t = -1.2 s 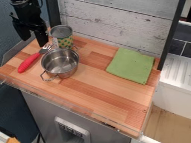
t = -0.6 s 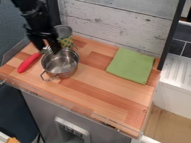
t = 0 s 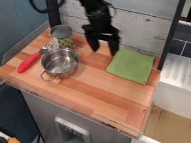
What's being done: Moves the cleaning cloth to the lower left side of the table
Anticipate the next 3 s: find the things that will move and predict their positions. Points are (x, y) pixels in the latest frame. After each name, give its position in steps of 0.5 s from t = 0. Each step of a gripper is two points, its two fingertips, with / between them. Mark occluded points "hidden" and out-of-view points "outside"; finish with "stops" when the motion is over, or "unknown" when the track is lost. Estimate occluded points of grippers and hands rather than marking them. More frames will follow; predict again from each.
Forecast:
green cleaning cloth: (132, 65) (131, 67) (128, 74) (124, 81) (120, 88) (113, 95) (107, 103)
black robot gripper: (95, 51)/(113, 55) (113, 57)/(132, 61) (113, 66)/(132, 71) (112, 74)/(131, 81) (109, 79)/(128, 88) (100, 81)/(121, 90) (92, 83)/(114, 93)

